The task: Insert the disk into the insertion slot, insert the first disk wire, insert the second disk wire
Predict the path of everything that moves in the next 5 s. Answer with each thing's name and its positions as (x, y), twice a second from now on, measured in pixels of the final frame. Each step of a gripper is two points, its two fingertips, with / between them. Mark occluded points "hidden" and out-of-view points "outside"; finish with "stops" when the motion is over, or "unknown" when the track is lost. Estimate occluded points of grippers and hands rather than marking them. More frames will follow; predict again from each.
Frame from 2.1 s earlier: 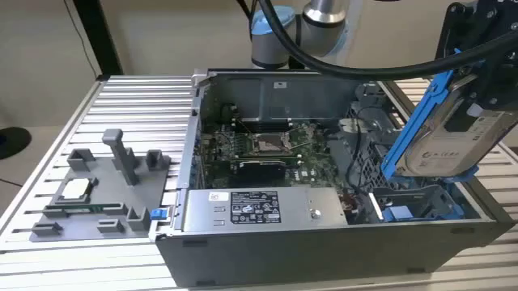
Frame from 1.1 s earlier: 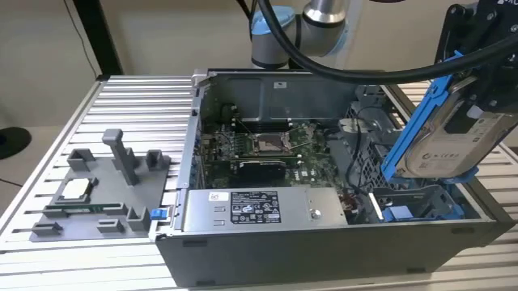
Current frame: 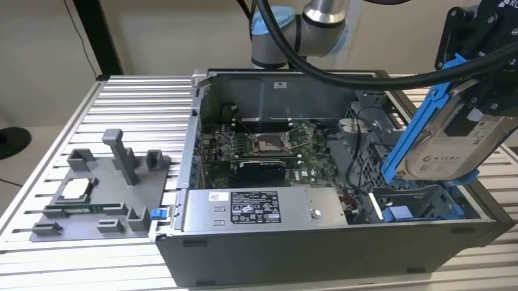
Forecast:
hard disk in blue caddy: (461, 125) (458, 130) (459, 133) (463, 134) (463, 134) (463, 134) (463, 134) (462, 137) (462, 139) stops
gripper: (452, 125)/(452, 125) (449, 131)/(449, 131) (450, 133)/(450, 133) (455, 134)/(455, 134) (455, 134)/(455, 134) (455, 134)/(455, 134) (456, 134)/(456, 134) (455, 135)/(455, 135) (453, 138)/(453, 138) stops

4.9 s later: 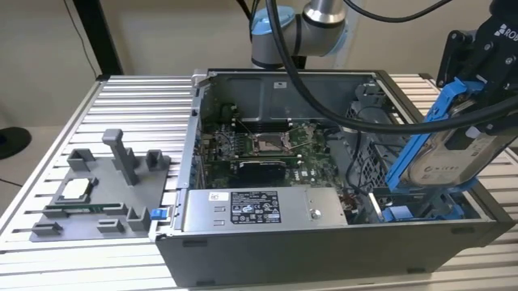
hard disk in blue caddy: (460, 141) (458, 142) (455, 146) (453, 150) (450, 155) (447, 159) (445, 162) (442, 167) (440, 170) (438, 174) (437, 176)
gripper: (452, 139)/(452, 139) (450, 138)/(450, 138) (447, 142)/(447, 142) (444, 146)/(444, 146) (440, 151)/(440, 151) (437, 156)/(437, 156) (435, 160)/(435, 160) (432, 164)/(432, 164) (428, 168)/(428, 168) (425, 172)/(425, 172) (422, 177)/(422, 177)

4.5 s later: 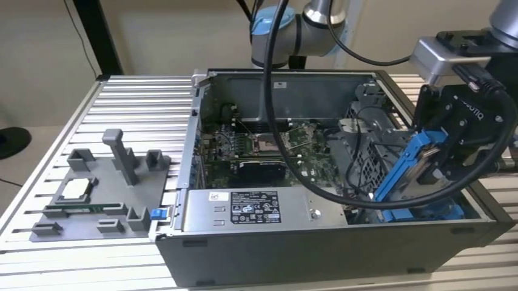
hard disk in blue caddy: (438, 174) (437, 176) (435, 178) (434, 180) (433, 183) (433, 183) (433, 184) (434, 184) (433, 183) stops
gripper: (425, 172)/(425, 172) (422, 177)/(422, 177) (420, 180)/(420, 180) (419, 180)/(419, 180) (419, 180)/(419, 180) (419, 180)/(419, 180) (408, 151)/(442, 202) (408, 151)/(442, 202) (419, 180)/(419, 180) stops

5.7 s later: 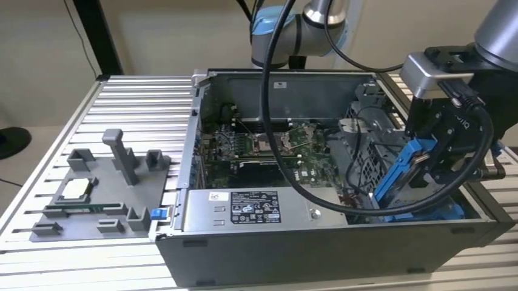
hard disk in blue caddy: (431, 179) (429, 181) (419, 192) (408, 205) stops
gripper: (417, 175)/(417, 175) (415, 178)/(415, 178) (404, 151)/(436, 201) (406, 147)/(438, 197) (411, 138)/(445, 189) (411, 135)/(444, 185) (413, 125)/(447, 173) (416, 119)/(451, 167) (411, 121)/(444, 167) (405, 119)/(436, 163) (405, 119)/(436, 163)

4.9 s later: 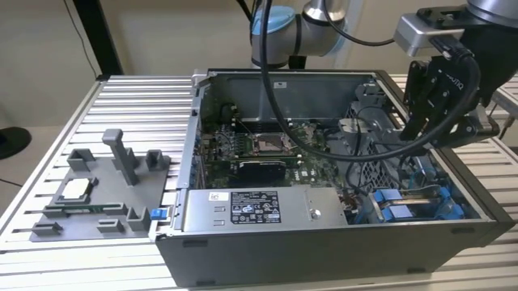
gripper: (405, 119)/(436, 163) (404, 120)/(437, 164) (404, 120)/(439, 165) (405, 121)/(442, 165) (404, 121)/(440, 166) (403, 122)/(440, 166) (403, 122)/(439, 166) (403, 123)/(439, 167) (415, 149)/(415, 149) stops

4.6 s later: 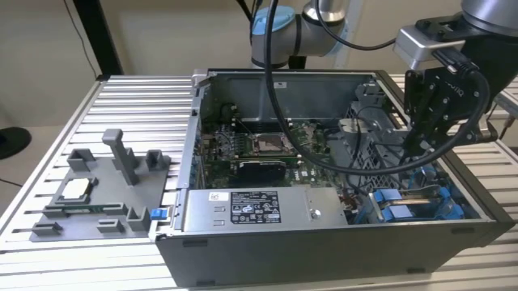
black disk wire: (399, 160) (399, 160) (399, 160) (400, 161) (402, 163) (403, 165) (404, 166) (405, 168) stops
gripper: (415, 150)/(415, 150) (416, 150)/(416, 150) (416, 150)/(416, 150) (418, 153)/(418, 153) (424, 161)/(424, 161) (430, 170)/(430, 170) (432, 177)/(432, 177) (434, 183)/(434, 183) (435, 187)/(435, 187) (439, 187)/(439, 187) (443, 187)/(443, 187)

